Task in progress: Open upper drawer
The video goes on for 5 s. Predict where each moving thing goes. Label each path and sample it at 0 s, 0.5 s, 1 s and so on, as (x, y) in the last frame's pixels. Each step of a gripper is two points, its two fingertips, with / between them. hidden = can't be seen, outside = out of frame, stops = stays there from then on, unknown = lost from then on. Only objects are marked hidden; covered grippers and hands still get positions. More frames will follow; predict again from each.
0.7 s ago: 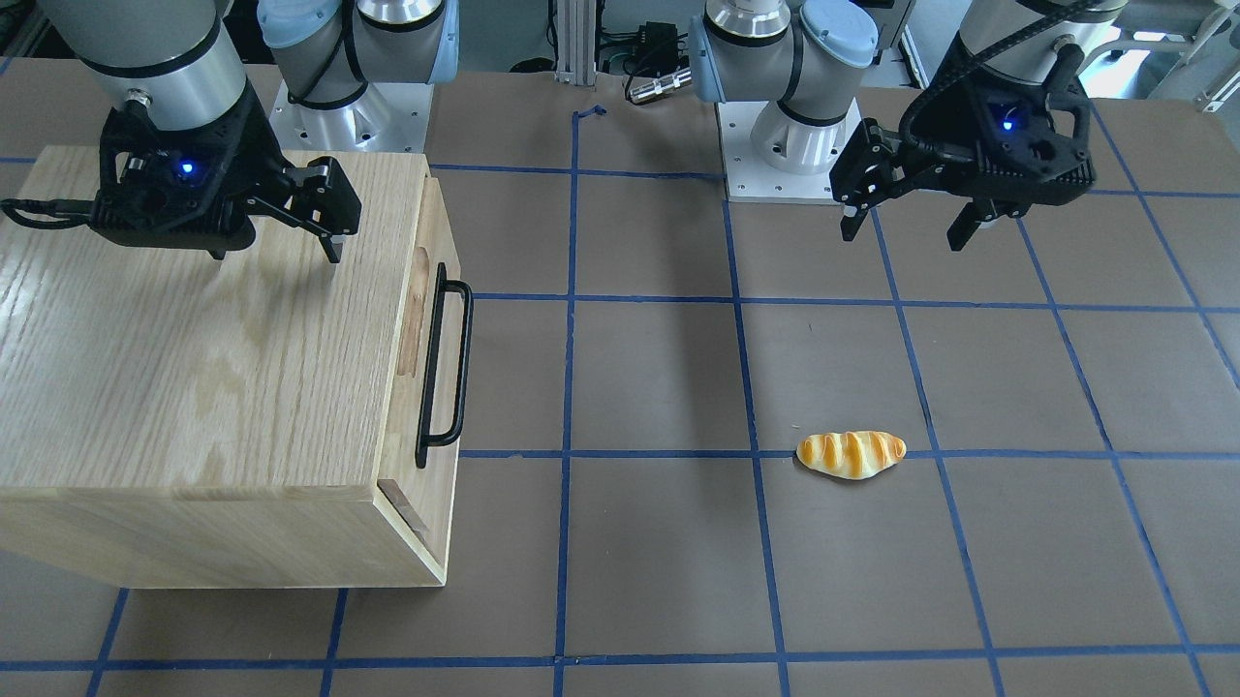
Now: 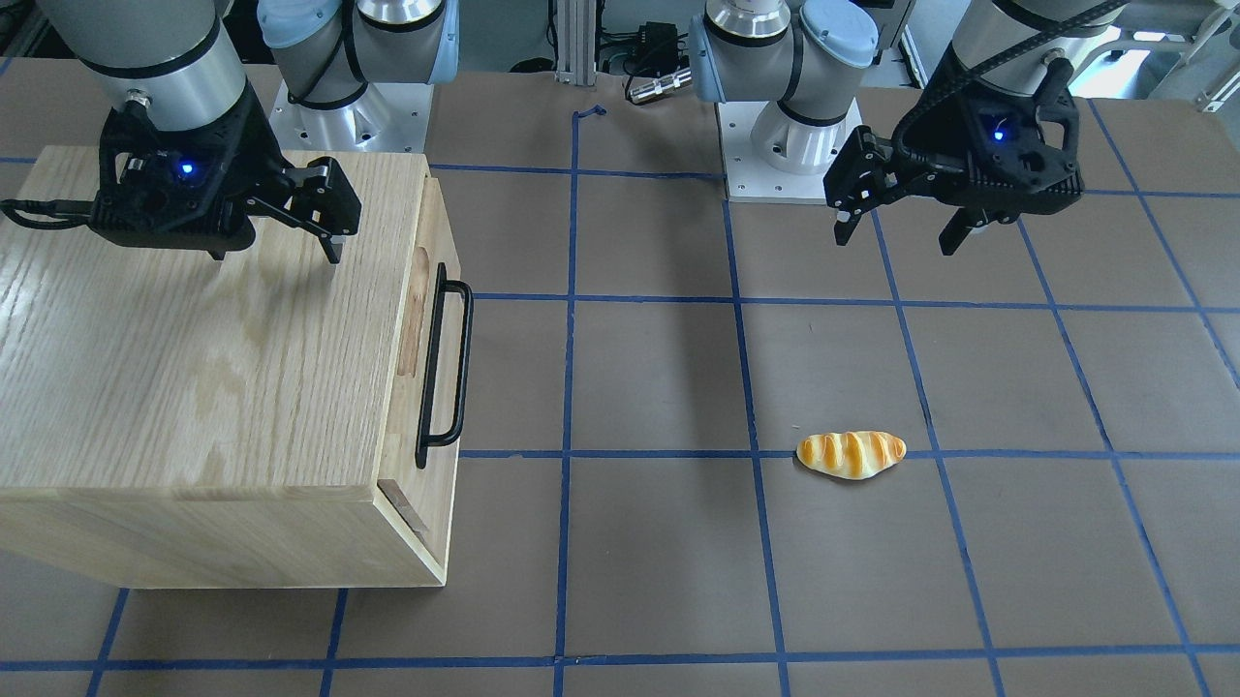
robot's left gripper: (943, 240)/(844, 234) (929, 251)/(833, 245) (877, 278)/(785, 280) (646, 341)/(566, 354) (554, 360)/(478, 381) (540, 361)/(465, 381) (539, 358)/(464, 376) (539, 359)/(463, 373) (535, 358)/(457, 366) (537, 360)/(458, 359) (539, 361)/(460, 355)

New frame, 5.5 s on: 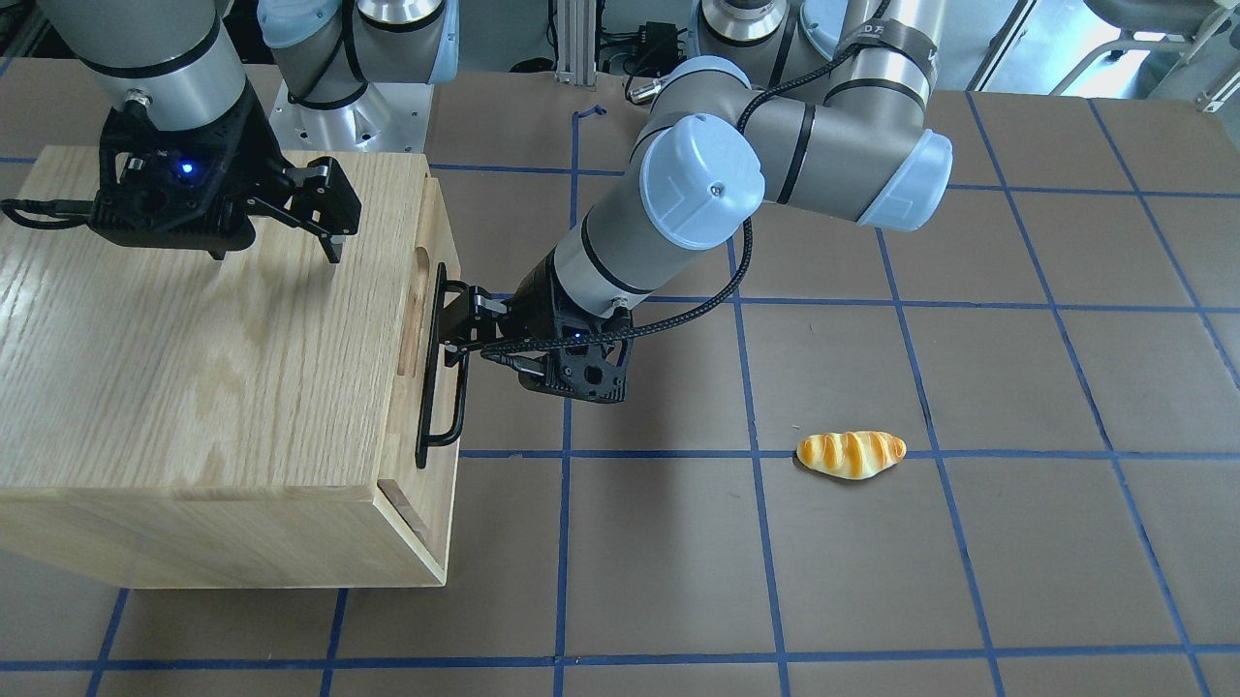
wooden upper drawer with black handle: (281, 356) (290, 356) (299, 356) (344, 356) (397, 356) (449, 356) (472, 356) (495, 356) stops
robot's left gripper: (541, 362)/(462, 353) (555, 368)/(475, 358) (568, 369)/(488, 356) (610, 378)/(531, 366) (657, 384)/(579, 375) (708, 383)/(631, 375) (750, 377)/(672, 370) (774, 358)/(694, 353) (859, 303)/(769, 302) (953, 190)/(845, 194) (964, 174)/(854, 177)

